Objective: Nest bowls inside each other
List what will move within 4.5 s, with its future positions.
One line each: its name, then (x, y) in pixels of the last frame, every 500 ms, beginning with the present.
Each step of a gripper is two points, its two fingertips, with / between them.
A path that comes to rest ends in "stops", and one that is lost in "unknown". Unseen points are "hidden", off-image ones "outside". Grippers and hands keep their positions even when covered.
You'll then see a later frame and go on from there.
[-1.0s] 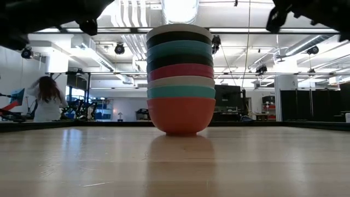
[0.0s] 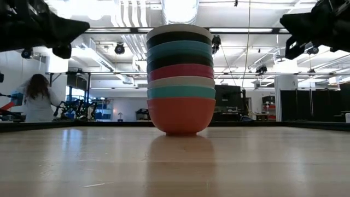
left gripper: (68, 58)/(89, 25) (66, 79)/(88, 51) (65, 89)/(88, 70) (64, 93)/(88, 79) stops
right gripper: (289, 59)/(281, 20) (291, 74)/(277, 41) (292, 88)/(273, 62) (291, 89)/(268, 72) (293, 87)/(271, 65) stops

